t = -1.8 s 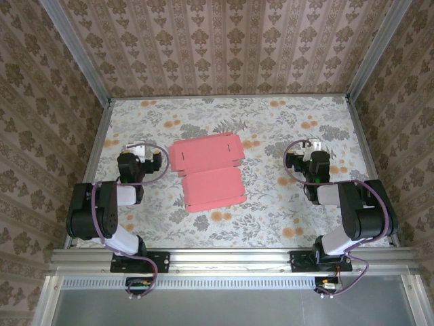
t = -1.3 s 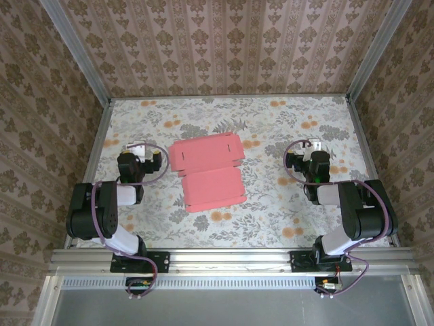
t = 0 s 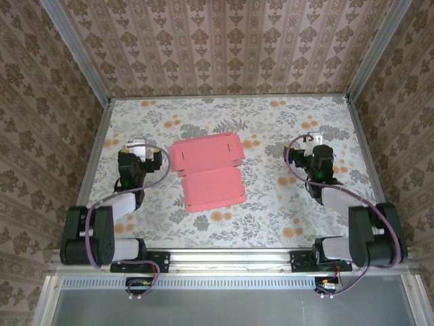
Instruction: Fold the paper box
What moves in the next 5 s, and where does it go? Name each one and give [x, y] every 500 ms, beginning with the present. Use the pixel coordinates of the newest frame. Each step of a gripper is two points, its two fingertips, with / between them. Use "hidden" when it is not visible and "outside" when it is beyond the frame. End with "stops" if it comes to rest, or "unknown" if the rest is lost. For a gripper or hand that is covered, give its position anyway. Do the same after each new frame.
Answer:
pink and white paper box: [209, 171] [209, 171] [209, 171] [209, 171] [209, 171] [209, 171] [210, 171] [196, 166] [173, 160] [165, 162] [179, 175]
robot's left gripper: [130, 149]/[155, 150] [143, 145]/[166, 141] [161, 161]/[180, 154] [166, 159]/[181, 153] [167, 160]/[182, 155] [170, 161]/[182, 157] [176, 159]/[183, 156] [178, 152]/[179, 152] [160, 142]/[160, 142] [150, 136]/[150, 136] [206, 152]/[210, 152]
robot's right gripper: [289, 146]/[313, 145] [257, 149]/[279, 149] [227, 183]/[246, 184] [223, 189]/[240, 193] [223, 189]/[241, 193] [223, 189]/[241, 193] [223, 190]/[241, 193] [223, 189]/[241, 193] [227, 176]/[244, 175] [252, 165]/[272, 167] [263, 168]/[283, 171]

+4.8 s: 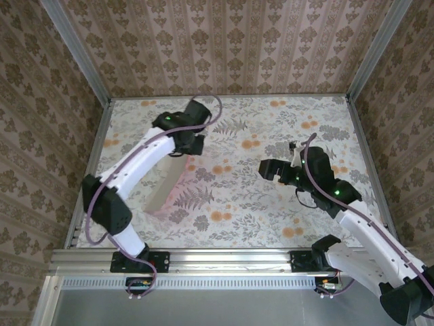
pink and white paper box: [172, 171] [189, 181] [189, 181] [189, 181] [190, 181] [191, 181] [195, 182] [206, 185] stops
robot's left gripper: [190, 148]/[191, 148] [211, 151]/[222, 152] [185, 146]/[203, 145] [162, 163]/[183, 157] [150, 166]/[170, 158] [147, 166]/[165, 157] [147, 167]/[166, 158] [157, 170]/[176, 162] [163, 167]/[178, 162] [161, 169]/[173, 164] [163, 169]/[170, 166]
robot's right gripper: [261, 165]/[281, 168] [264, 169]/[285, 172] [253, 174]/[272, 174] [224, 174]/[244, 174] [183, 180]/[203, 179] [181, 202]/[201, 199] [202, 200]/[223, 199] [224, 191]/[245, 189] [212, 199]/[232, 193] [210, 201]/[230, 197] [210, 204]/[229, 200]

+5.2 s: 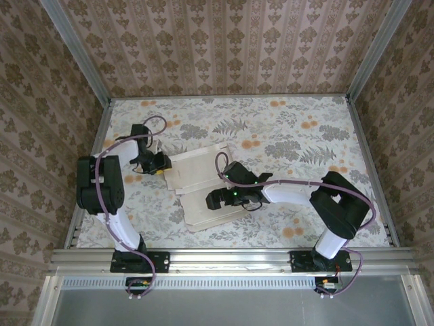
pink and white paper box: [206, 185] [207, 185] [208, 184] [209, 182] [209, 183] [209, 185] [209, 187] [212, 186] [216, 184] stops
robot's left gripper: [164, 171]/[169, 168] [166, 170]/[168, 169] [171, 165]/[171, 164] [175, 161]/[175, 160] [171, 163]/[172, 163] [172, 164]/[173, 164] [172, 168]/[173, 168] [177, 167]/[177, 167] [184, 164]/[185, 164] [187, 168]/[188, 168] [187, 174]/[187, 174]
robot's right gripper: [210, 204]/[229, 200] [210, 204]/[229, 201] [210, 202]/[230, 201] [210, 200]/[230, 200] [215, 206]/[231, 204] [225, 217]/[225, 216] [227, 215]/[227, 215] [232, 212]/[233, 212] stops

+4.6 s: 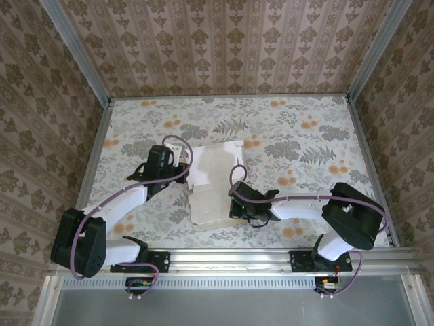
pink and white paper box: [217, 184] [217, 186] [217, 188] [218, 190] [217, 194] stops
robot's left gripper: [187, 168]/[187, 168] [187, 175]/[187, 175] [185, 179]/[185, 179] [186, 183]/[186, 183] [180, 191]/[180, 191] [178, 201]/[178, 201] [177, 201]/[177, 201] [178, 201]/[178, 201] [179, 197]/[179, 197] [178, 193]/[178, 193] [178, 192]/[178, 192]
robot's right gripper: [234, 210]/[235, 210] [234, 210]/[235, 210] [234, 210]/[234, 210] [234, 211]/[234, 211] [234, 211]/[234, 211] [229, 213]/[230, 213] [230, 212]/[230, 212] [238, 219]/[238, 219] [231, 218]/[232, 218] [227, 212]/[227, 212] [218, 177]/[226, 169]

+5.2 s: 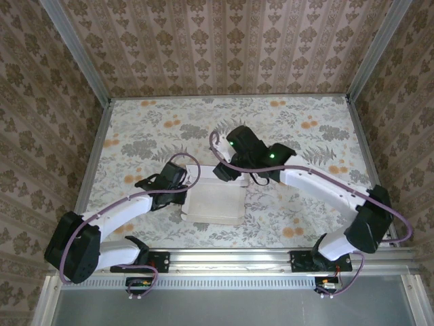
pink and white paper box: [214, 194] [214, 193] [215, 192] [217, 194] [220, 194] [221, 194] stops
robot's left gripper: [178, 192]/[178, 192] [178, 191]/[178, 191] [179, 188]/[179, 188] [181, 182]/[181, 182] [183, 168]/[185, 169] [188, 153]/[193, 154] [194, 155]/[199, 156] [195, 156]/[199, 157] [199, 154]/[202, 155] [202, 156]/[204, 156] [205, 156]/[206, 156]
robot's right gripper: [216, 170]/[224, 161] [213, 171]/[218, 161] [216, 175]/[219, 170] [221, 174]/[223, 172] [227, 174]/[228, 173] [232, 175]/[233, 173] [233, 175]/[234, 174] [233, 175]/[235, 173] [234, 174]/[236, 172] [234, 174]/[238, 171] [224, 174]/[235, 165]

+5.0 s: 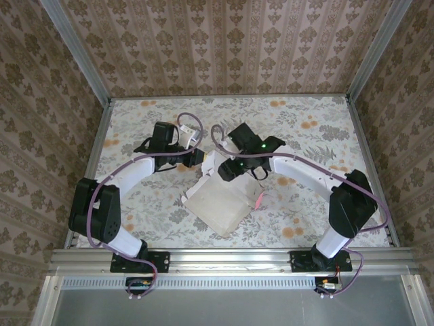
robot's left gripper: [205, 156]/[206, 156] [205, 156]/[206, 156] [205, 156]/[206, 156] [206, 155]/[206, 156] [205, 155]/[206, 156] [206, 157]/[207, 158] [207, 158]/[208, 159] [199, 155]/[203, 156] [193, 162]/[199, 164] [201, 165]/[207, 167] [203, 163]/[210, 165]
robot's right gripper: [223, 173]/[235, 164] [222, 138]/[235, 135] [220, 143]/[231, 143] [215, 145]/[225, 145] [210, 148]/[220, 148] [208, 149]/[218, 149] [207, 150]/[218, 150] [207, 151]/[217, 150] [206, 152]/[216, 151] stops

